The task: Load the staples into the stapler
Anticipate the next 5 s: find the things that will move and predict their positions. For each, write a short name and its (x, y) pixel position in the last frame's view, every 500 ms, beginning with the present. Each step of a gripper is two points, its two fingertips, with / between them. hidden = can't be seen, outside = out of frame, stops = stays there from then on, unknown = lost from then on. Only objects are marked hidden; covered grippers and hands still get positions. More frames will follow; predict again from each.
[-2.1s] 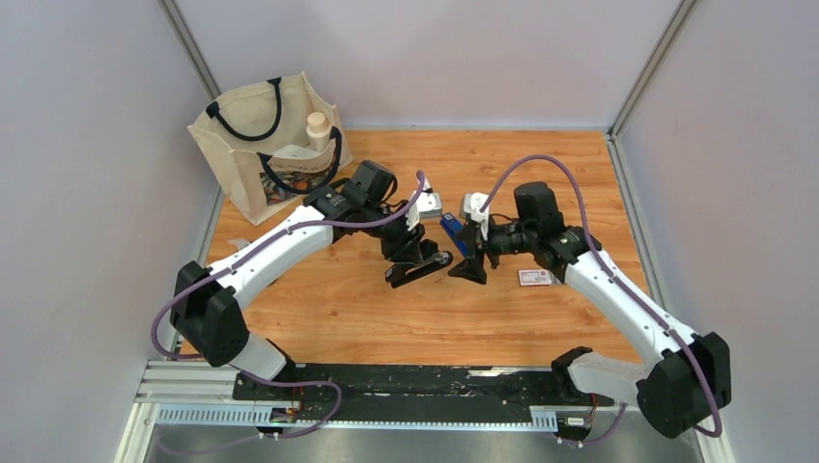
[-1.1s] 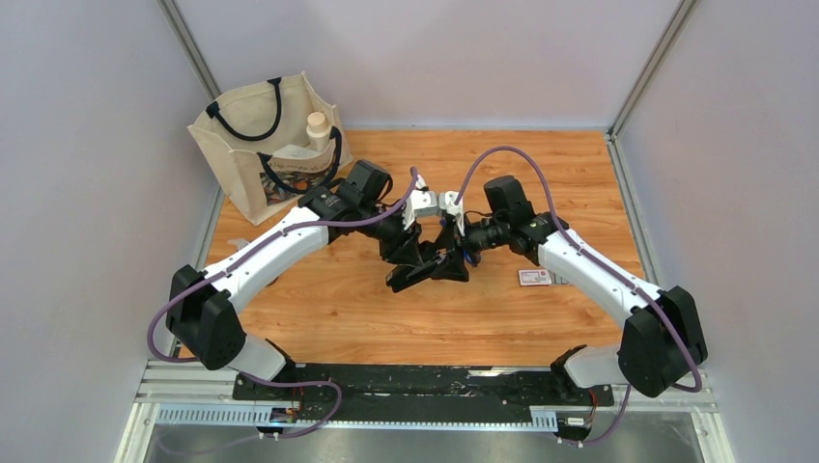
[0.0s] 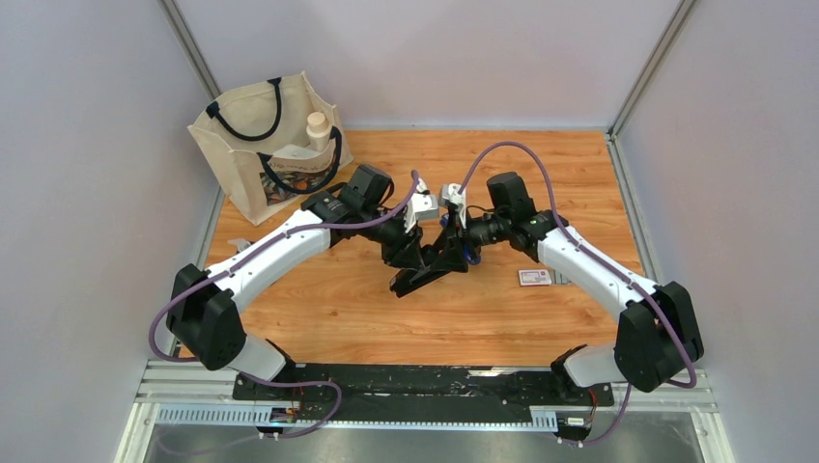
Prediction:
black stapler: (420, 275) (421, 269) (419, 255) (414, 233) (406, 217) (406, 225) (406, 233) (403, 247) (397, 247) stops
robot's left gripper: (424, 260)/(425, 269) (424, 254)/(426, 263) (410, 231)/(413, 238) (380, 203)/(384, 208) (355, 186)/(359, 188) (322, 151)/(322, 151) (331, 166)/(334, 167) (325, 170)/(335, 175) (348, 193)/(359, 197) (354, 212)/(363, 215) (357, 213)/(365, 215)
robot's right gripper: (430, 266)/(432, 249) (431, 262)/(431, 260) (436, 255)/(436, 252) (438, 240)/(439, 237) (440, 230)/(441, 227) (442, 241)/(443, 239) (442, 242)/(444, 239) (432, 256)/(434, 253) (424, 257)/(426, 253) stops

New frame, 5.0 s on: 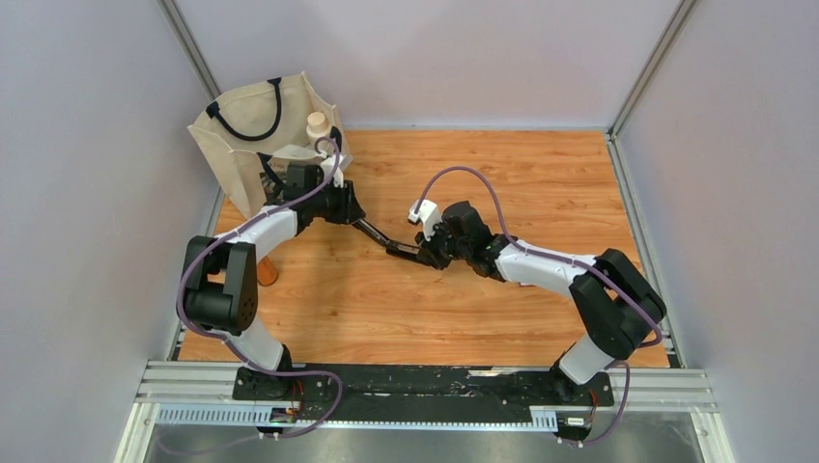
robot's left gripper: (357, 213)/(365, 215) (360, 218)/(368, 220) (360, 220)/(368, 221) (357, 225)/(367, 227) (358, 206)/(371, 210) (421, 168)/(432, 196) (469, 232)/(455, 258) (478, 229)/(461, 253) (475, 241)/(469, 251) (468, 242)/(465, 252) (465, 225)/(464, 236)
robot's right gripper: (419, 256)/(421, 253) (414, 253)/(416, 250) (414, 261)/(416, 258) (413, 265)/(416, 260) (421, 273)/(433, 254) (504, 231)/(527, 217) (542, 218)/(574, 209) (538, 222)/(568, 213) (537, 223)/(566, 214) (527, 232)/(550, 221) (489, 245)/(500, 226)

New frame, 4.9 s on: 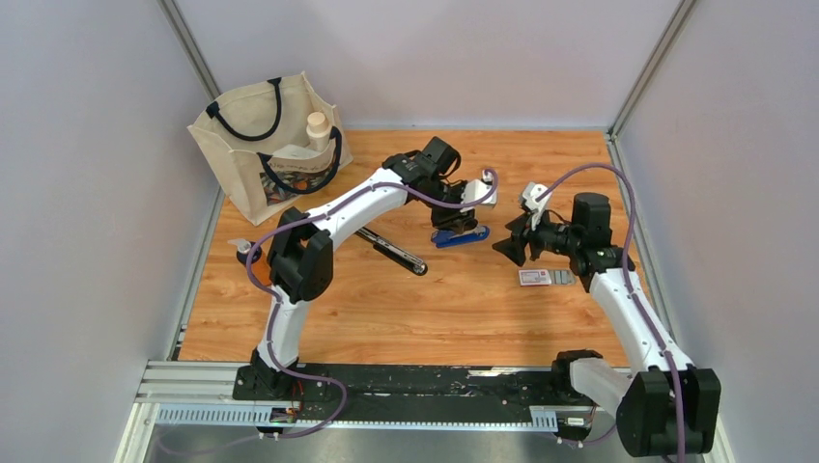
blue stapler: (461, 235) (460, 248) (459, 252) (461, 251) (462, 249) (462, 249) (462, 248) (464, 239) (465, 235) (462, 228) (459, 224)
robot's left gripper: (464, 223)/(463, 233) (464, 236)/(463, 246) (460, 240)/(459, 249) (462, 235)/(462, 244) (464, 233)/(464, 241) (465, 233)/(465, 242) (464, 233)/(464, 241) (461, 215)/(462, 223) (460, 210)/(461, 218) (451, 203)/(454, 210) (439, 193)/(442, 199)
robot's right gripper: (494, 245)/(506, 226) (475, 247)/(481, 231) (471, 243)/(476, 229) (474, 244)/(480, 228) (474, 247)/(479, 232) (472, 246)/(477, 230) (471, 244)/(474, 234) (481, 241)/(482, 239) stops

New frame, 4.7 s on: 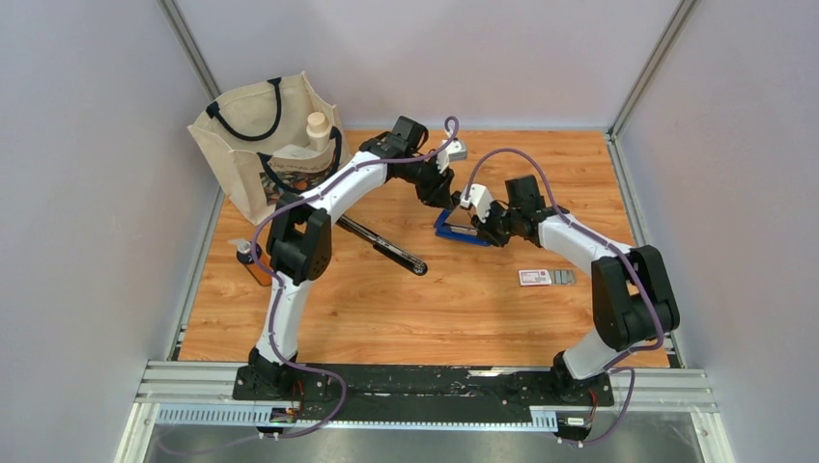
blue stapler: (459, 225) (458, 225) (450, 229) (450, 229) (450, 229) (448, 231) (445, 231) (433, 230) (424, 230) stops
robot's left gripper: (449, 199)/(451, 206) (417, 188)/(420, 192) (402, 169)/(402, 169) (402, 173)/(402, 173) (411, 183)/(412, 184) (407, 201)/(407, 201) (401, 195)/(402, 196) (342, 198)/(345, 200) (321, 214)/(333, 225) (304, 230)/(326, 251) (306, 238)/(329, 261)
robot's right gripper: (480, 238)/(482, 235) (487, 247)/(489, 243) (486, 250)/(488, 246) (486, 250)/(488, 247) (486, 251)/(488, 247) (486, 251)/(488, 247) (484, 252)/(486, 249) (458, 257)/(461, 254) (460, 266)/(473, 254) (533, 248)/(551, 243) (558, 265)/(575, 263)

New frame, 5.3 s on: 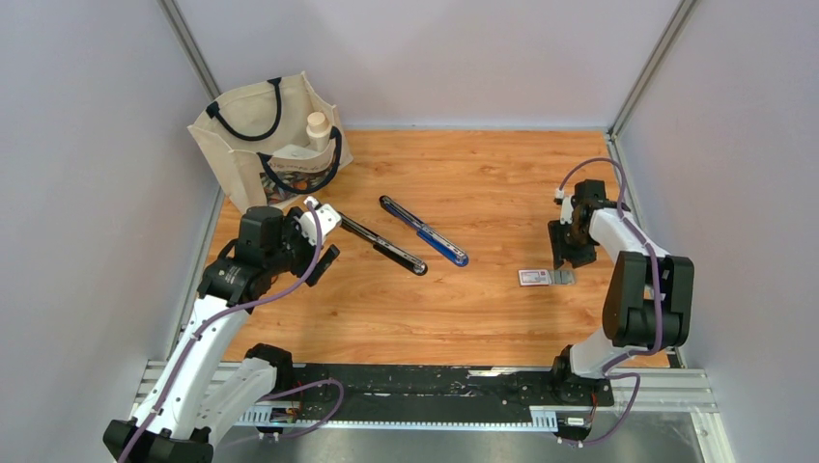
grey staple strip: (562, 276) (562, 276) (562, 276) (562, 276) (562, 272) (555, 253) (525, 240) stops
grey staple strip: (566, 276) (566, 276) (566, 276) (566, 276) (565, 272) (558, 253) (529, 239) (522, 238) stops
robot's right gripper: (556, 267)/(572, 266) (554, 273)/(567, 273) (554, 277)/(566, 277) (556, 277)/(564, 277) (557, 273)/(565, 273) (553, 246)/(561, 245) (519, 240)/(527, 238) (515, 241)/(532, 237) (534, 245)/(552, 241) stops

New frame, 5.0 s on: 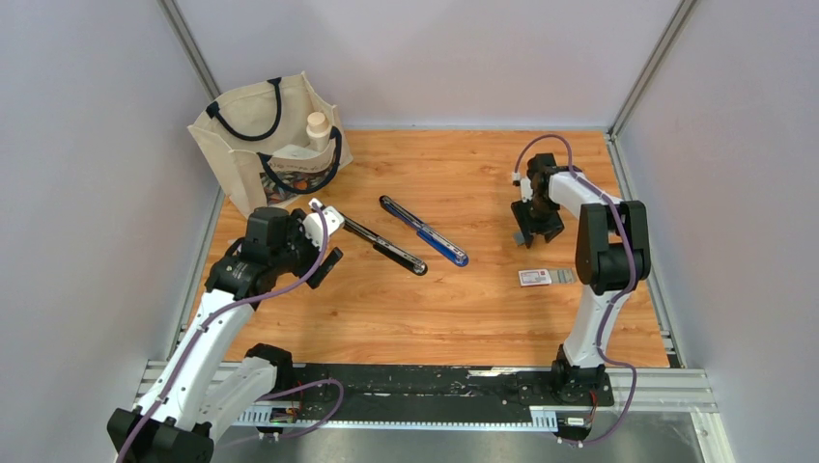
grey staple strip: (518, 239) (518, 239) (518, 239) (518, 239) (517, 241) (509, 237) (468, 219) (413, 243) (410, 256) stops
robot's left gripper: (308, 241)/(331, 266) (308, 241)/(331, 266) (308, 242)/(331, 267) (308, 243)/(331, 267) (308, 243)/(331, 267) (307, 243)/(331, 268) (281, 246)/(309, 265) (284, 253)/(311, 271) stops
robot's right gripper: (529, 246)/(546, 241) (524, 229)/(541, 224) (514, 232)/(530, 229) (509, 240)/(519, 238) (514, 239)/(518, 238) (509, 238)/(512, 237) (464, 211)/(467, 209) (405, 243)/(407, 240) (405, 256)/(407, 253) stops

